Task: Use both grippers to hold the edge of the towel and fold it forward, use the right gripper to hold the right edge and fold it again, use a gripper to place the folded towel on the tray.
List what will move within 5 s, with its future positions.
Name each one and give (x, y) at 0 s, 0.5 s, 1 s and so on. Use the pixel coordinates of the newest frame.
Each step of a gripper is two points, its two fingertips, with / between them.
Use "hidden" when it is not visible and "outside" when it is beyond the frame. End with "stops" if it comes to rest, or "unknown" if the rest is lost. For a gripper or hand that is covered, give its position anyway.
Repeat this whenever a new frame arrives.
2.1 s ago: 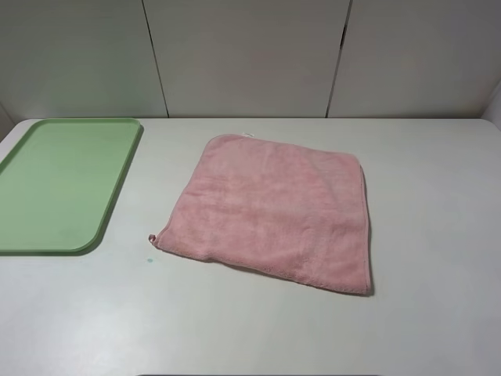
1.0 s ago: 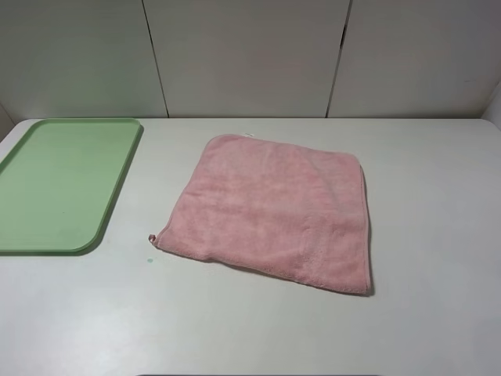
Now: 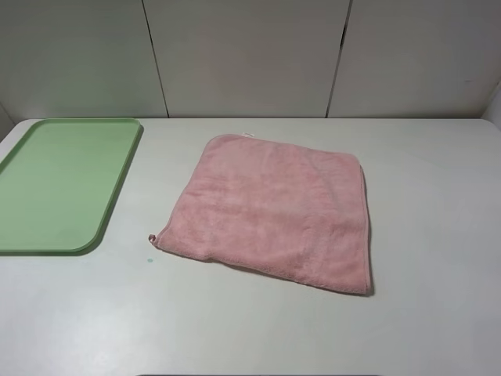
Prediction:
left gripper: outside outside outside outside (1, 201)/(32, 284) (87, 201)/(82, 290) (121, 186)/(117, 263) (137, 193)/(124, 263) (153, 197)/(134, 262) (173, 195)/(152, 259) (193, 193)/(169, 255)
right gripper: outside outside outside outside (499, 157)/(491, 235) (474, 160)/(443, 244) (438, 177)/(417, 249) (425, 189)/(408, 256) (416, 197)/(401, 260) stops

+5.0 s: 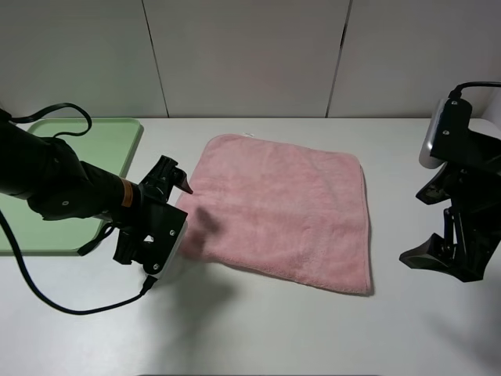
right gripper: (416, 196)/(399, 258) (406, 194)/(389, 257) (396, 192)/(379, 255) (380, 198)/(365, 261) (349, 229)/(340, 289) (349, 250)/(341, 307) (349, 258)/(342, 315) (349, 258)/(341, 315) (349, 258)/(341, 315) (350, 254)/(341, 309) (350, 252)/(341, 297)

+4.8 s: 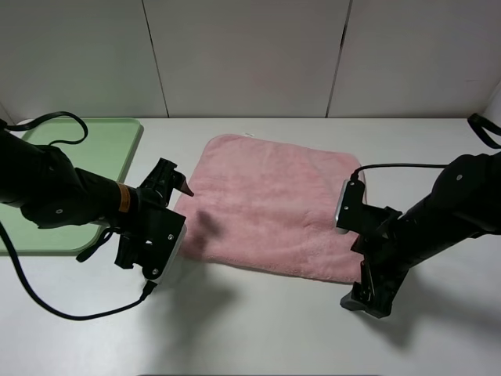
pink towel: (270, 210) (270, 211) (270, 211) (269, 211) (268, 211) (265, 210) (263, 201) (262, 194) stops
left gripper: (193, 195)/(170, 258) (190, 204)/(170, 255) (174, 230)/(169, 243) (169, 233)/(167, 240) (167, 234)/(166, 240) (161, 227)/(159, 232) (153, 213)/(152, 219) (145, 199)/(145, 204) (144, 186)/(144, 191) (143, 181)/(142, 187) (136, 179)/(135, 185)
right gripper: (351, 249)/(341, 303) (349, 257)/(344, 284) (349, 259)/(344, 279) (349, 265)/(346, 273) (349, 266)/(345, 272) (347, 263)/(343, 269) (348, 244)/(344, 250) (354, 227)/(350, 233) (358, 220)/(354, 226) (360, 217)/(356, 223) (362, 210)/(359, 216)

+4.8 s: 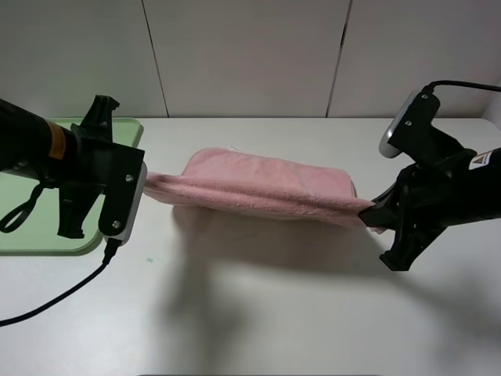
pink towel: (263, 190) (258, 198) (252, 207) (251, 215) (257, 219) (263, 219) (264, 217) (263, 214) (260, 216) stops
left gripper: (139, 179)/(139, 185) (131, 179)/(130, 185) (123, 179)/(122, 185) (132, 181)/(132, 187) (161, 181)/(160, 187) (179, 179)/(178, 184) (184, 179)/(183, 184) (184, 176)/(181, 186) (182, 164)/(168, 202) (181, 159)/(165, 209) (177, 159)/(168, 211)
right gripper: (362, 210)/(359, 215) (363, 211)/(360, 216) (365, 212)/(362, 217) (360, 207)/(357, 212) (356, 198)/(353, 203) (361, 193)/(358, 197) (360, 187)/(356, 192) (360, 183)/(354, 189) (365, 180)/(345, 192) stops

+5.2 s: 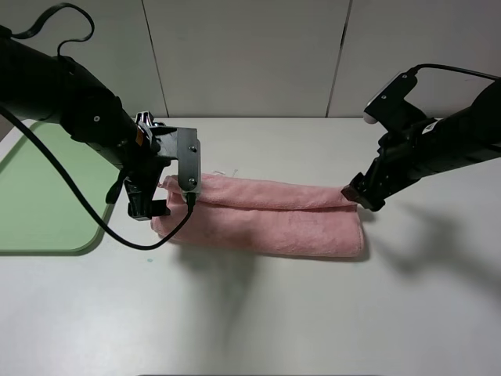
left gripper: (175, 159)/(170, 212) (137, 156)/(151, 197) (100, 155)/(117, 179) outside outside outside outside outside outside outside outside
right gripper: (367, 177)/(341, 192) (367, 175)/(341, 190) (367, 174)/(341, 188) (367, 171)/(341, 185) (366, 169)/(341, 183) (366, 169)/(341, 183) (366, 169)/(341, 182) (366, 168)/(341, 181) (366, 166)/(341, 179) (354, 167)/(329, 180) (328, 171)/(302, 184)

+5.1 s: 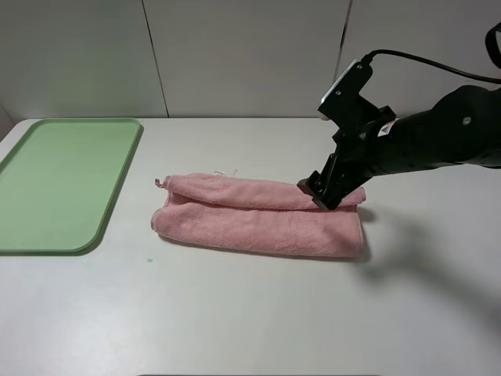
pink towel: (258, 216) (258, 216) (258, 216) (260, 215) (264, 210) (265, 209) (265, 204) stops
right gripper: (323, 172)/(297, 185) (300, 189)/(275, 203) (279, 201)/(254, 217) (280, 199)/(256, 216) (287, 192)/(263, 208) (287, 184)/(263, 199) (297, 160)/(273, 172) (302, 146)/(280, 154) (308, 145)/(286, 145) (344, 149)/(318, 143) (399, 149)/(369, 153)

